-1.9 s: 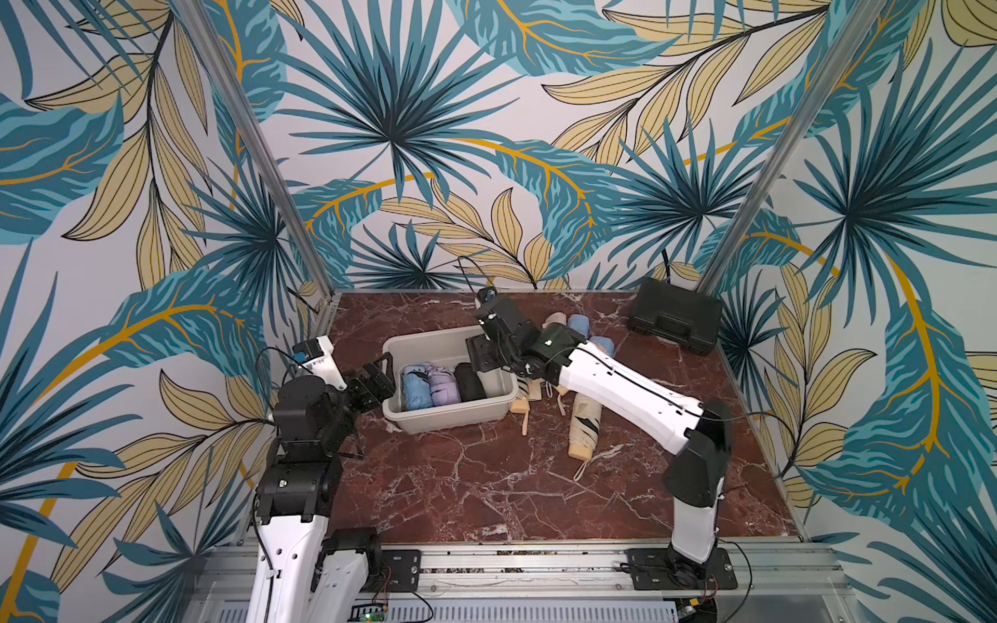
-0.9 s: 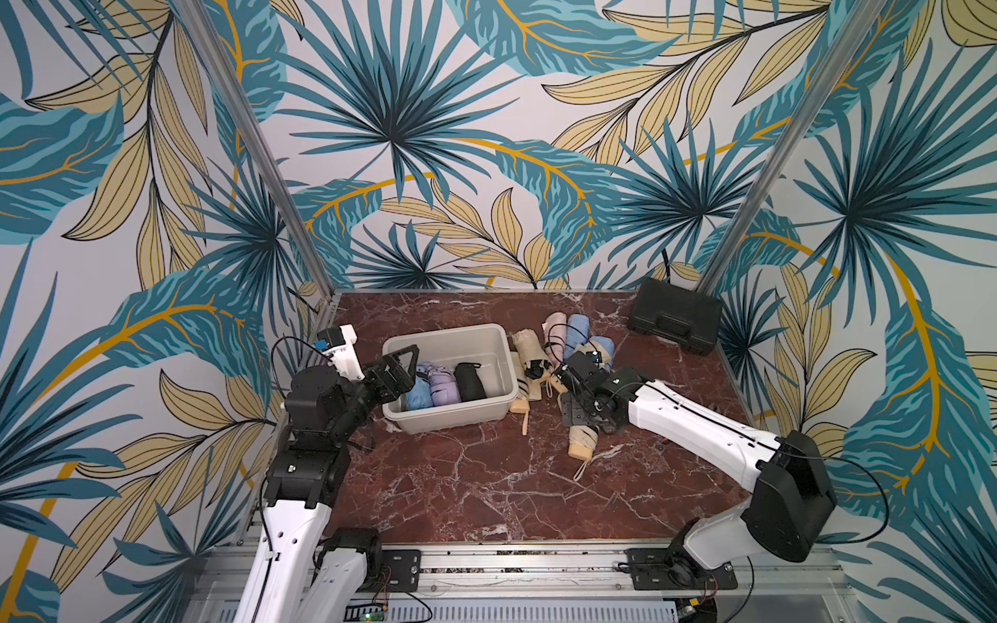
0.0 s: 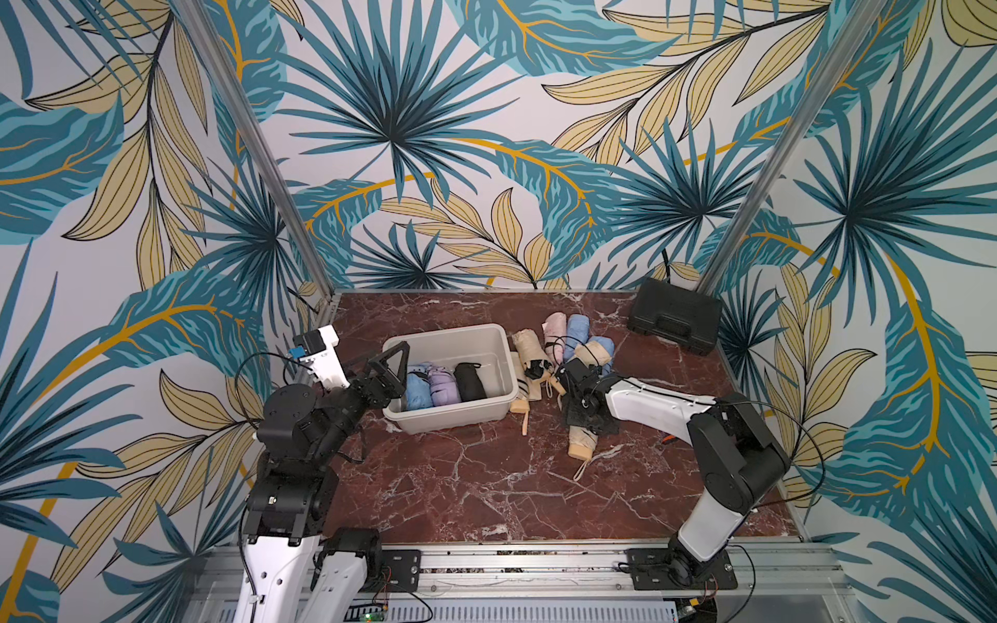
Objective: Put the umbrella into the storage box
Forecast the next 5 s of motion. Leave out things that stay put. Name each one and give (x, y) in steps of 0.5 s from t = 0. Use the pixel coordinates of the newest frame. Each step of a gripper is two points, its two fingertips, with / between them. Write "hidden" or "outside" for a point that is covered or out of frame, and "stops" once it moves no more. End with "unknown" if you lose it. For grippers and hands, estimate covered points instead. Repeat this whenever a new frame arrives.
beige umbrella with black stripes: (586, 424) (586, 424) (589, 424) (613, 419) (614, 378) (592, 357) (574, 350) (559, 347) (542, 351) (529, 360) (533, 375)
left gripper: (408, 343)/(403, 386) (423, 344)/(416, 386) (453, 349)/(442, 389) (539, 363)/(524, 403) (569, 364)/(551, 401) (568, 354)/(553, 388) (564, 350)/(547, 384) (559, 351)/(542, 381) (535, 359)/(525, 377) (512, 370)/(509, 377) (522, 379)/(519, 385)
right gripper: (569, 424)/(603, 428) (570, 422)/(601, 427) (576, 419)/(603, 426) (603, 407)/(624, 419) (608, 362)/(622, 378) (589, 339)/(599, 363) (569, 330)/(580, 356) (557, 325)/(569, 352) (553, 330)/(565, 356) (550, 349)/(562, 373) (556, 377)/(562, 399)

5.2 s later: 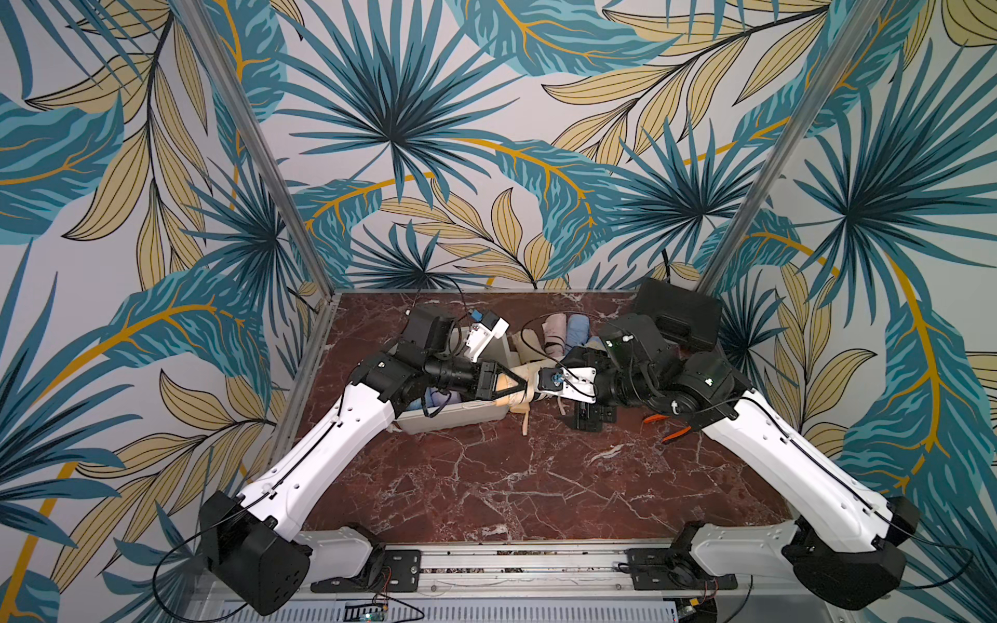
beige umbrella with black stripes: (534, 382) (533, 386) (531, 396) (530, 399) (533, 401) (544, 407) (498, 373) (470, 362) (472, 364) (480, 368) (486, 372)
left gripper: (527, 383)/(523, 388) (525, 386)/(522, 391) (513, 378)/(508, 402) (509, 378)/(503, 407) (508, 377)/(502, 405) (502, 371)/(495, 389) (411, 347)/(415, 369) (393, 354)/(401, 377) (396, 363)/(404, 386) (395, 369)/(403, 393) (394, 372)/(402, 397)
right gripper: (558, 388)/(562, 410) (548, 388)/(555, 411) (530, 383)/(531, 411) (527, 388)/(530, 413) (530, 391)/(533, 414) (541, 397)/(542, 421) (494, 385)/(510, 380) (462, 377)/(483, 371) (461, 379)/(484, 374) (468, 381)/(491, 377) (470, 382)/(498, 377)

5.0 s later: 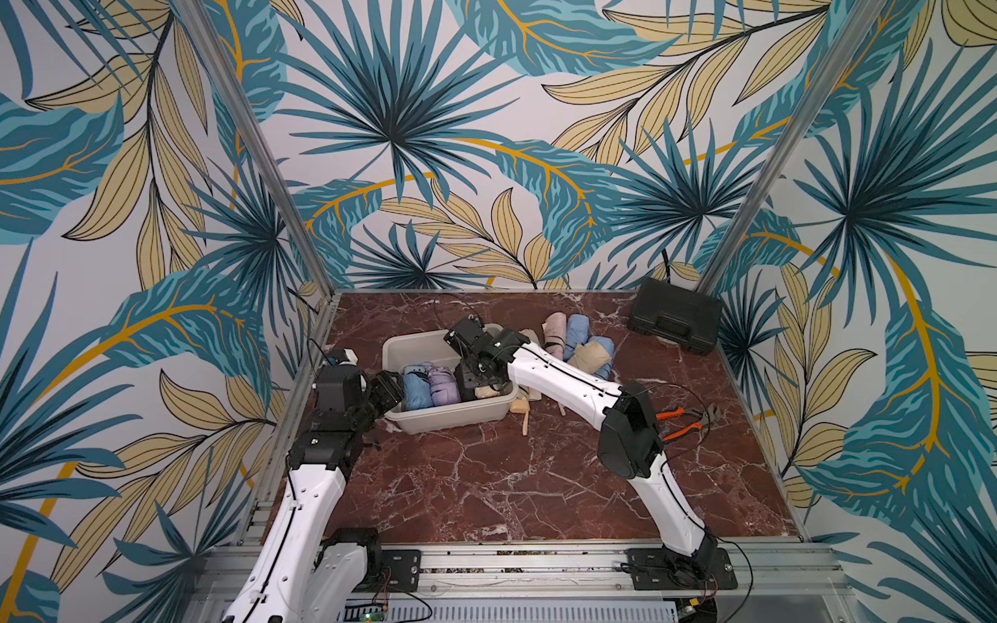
plain beige umbrella: (580, 368) (580, 368) (580, 368) (580, 368) (580, 368) (580, 368) (580, 368) (581, 360) (584, 341) (561, 333) (544, 329)
left gripper: (394, 372)/(402, 397) (397, 366)/(405, 389) (402, 343)/(403, 375) (408, 338)/(408, 372) (408, 340)/(407, 374) (410, 338)/(408, 372) (410, 338)/(408, 373) (432, 337)/(424, 372) (483, 340)/(469, 372) (530, 332)/(513, 361) (537, 336)/(517, 363)
right gripper: (470, 382)/(498, 377) (466, 372)/(500, 374) (519, 349)/(544, 349) (575, 346)/(600, 358) (572, 357)/(598, 374) (570, 360)/(595, 377) (572, 359)/(593, 375) (578, 348)/(595, 365) (589, 326)/(601, 346) (569, 318)/(583, 341) (545, 321)/(559, 343)

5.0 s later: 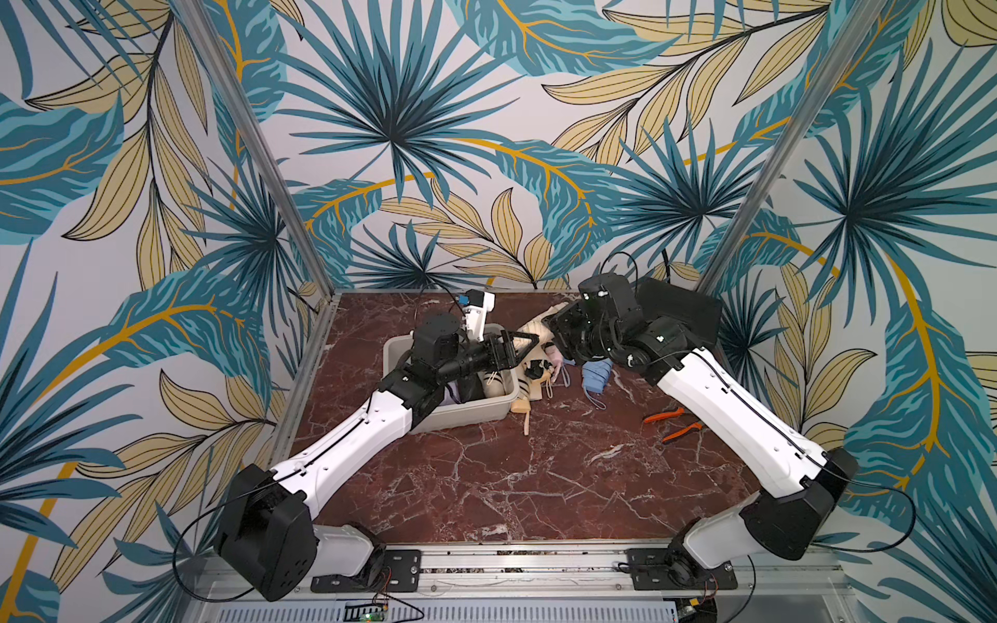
plain beige umbrella: (544, 329) (539, 330) (531, 337) (531, 361) (531, 369) (530, 372) (528, 382) (464, 338) (430, 371) (416, 378) (408, 383)
left gripper: (537, 336)/(517, 363) (532, 337)/(516, 357) (522, 342)/(516, 352) (522, 363)/(520, 368) (514, 362)/(511, 378) (506, 358)/(503, 379) (463, 336)/(446, 364) (391, 340)/(397, 364) (386, 368)/(394, 389) stops
right gripper: (545, 321)/(559, 343) (542, 317)/(557, 341) (549, 315)/(560, 341) (551, 354)/(556, 378) (536, 359)/(541, 386) (530, 361)/(535, 387) (527, 372)/(531, 396) (456, 354)/(478, 347) (421, 377)/(444, 374) (405, 380)/(429, 377) (407, 365)/(431, 364)

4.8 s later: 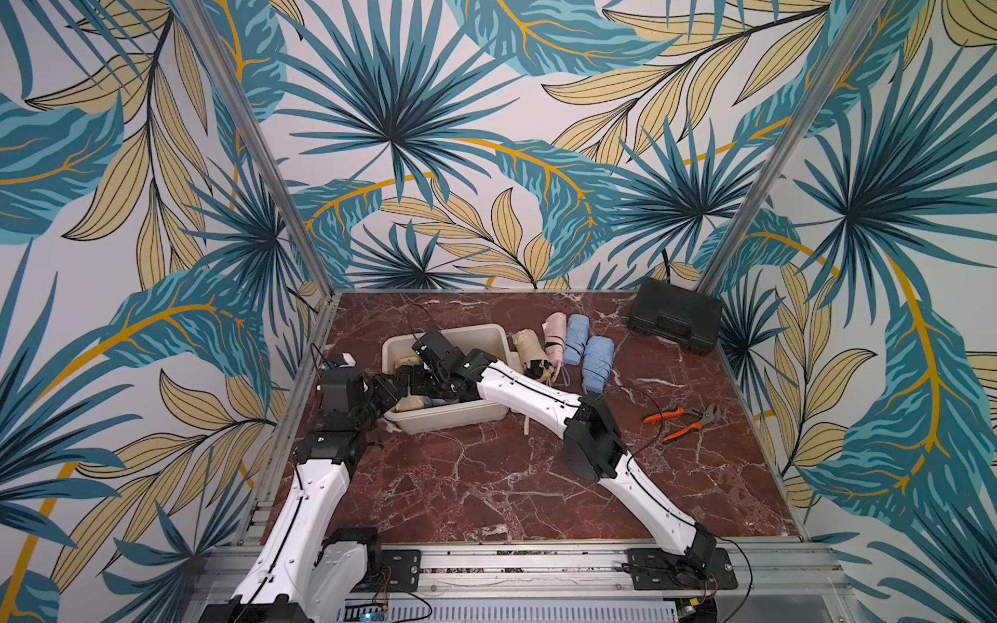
light blue umbrella: (597, 364) (597, 364) (597, 364) (597, 364) (597, 364) (597, 364) (597, 364) (601, 370) (598, 345) (557, 337) (536, 343)
left gripper: (393, 375)/(400, 396) (391, 366)/(397, 391) (394, 355)/(399, 381) (401, 346)/(405, 371) (408, 335)/(411, 358) (409, 324)/(411, 347) (410, 322)/(411, 346) (410, 317)/(412, 342) (466, 308)/(454, 337) (503, 327)/(493, 345) (509, 335)/(501, 348)
right gripper: (396, 382)/(421, 378) (424, 341)/(447, 341) (515, 351)/(546, 356) (573, 359)/(610, 367) (579, 364)/(615, 371) (581, 364)/(614, 370) (582, 363)/(612, 368) (588, 369)/(616, 373) (589, 354)/(613, 352) (555, 355)/(574, 341) (535, 364)/(551, 344)

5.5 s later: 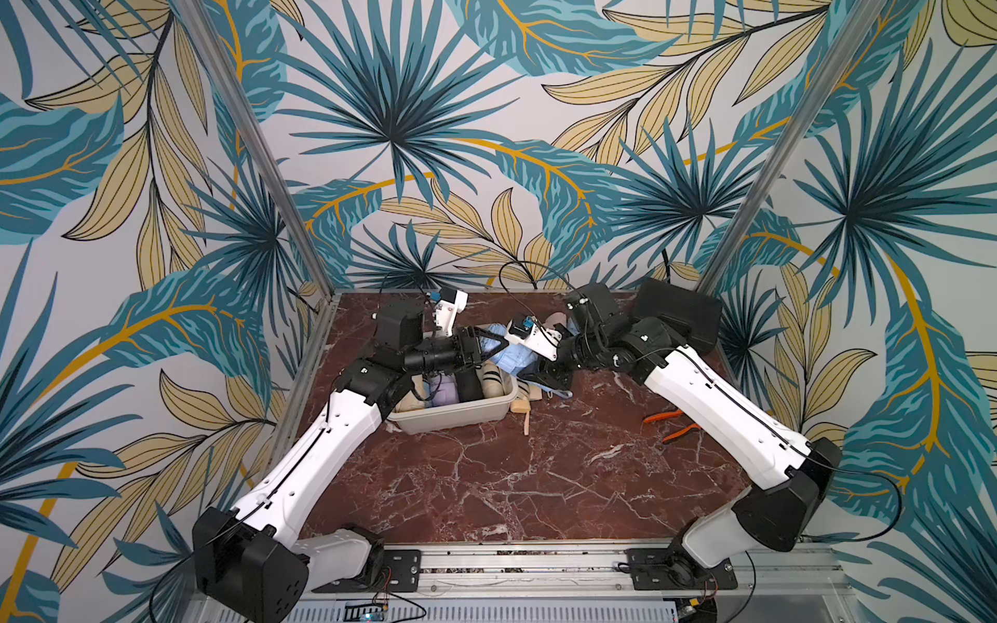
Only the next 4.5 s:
light blue umbrella: (522, 352) (510, 339) (489, 306) (480, 297) (476, 298) (480, 301) (488, 314) (457, 354) (441, 372) (434, 380)
left gripper: (508, 340)/(503, 349) (500, 329)/(496, 336) (472, 301)/(472, 309) (458, 292)/(460, 300) (451, 292)/(455, 298) (441, 307)/(445, 321) (424, 344)/(427, 372) (402, 364)/(407, 384) stops
right gripper: (520, 372)/(536, 350) (516, 341)/(532, 357) (504, 314)/(517, 345) (488, 304)/(502, 333) (472, 298)/(488, 323) (469, 300)/(486, 319) (476, 320)/(494, 329) (449, 360)/(469, 359) (432, 380)/(453, 379) (428, 376)/(451, 376)

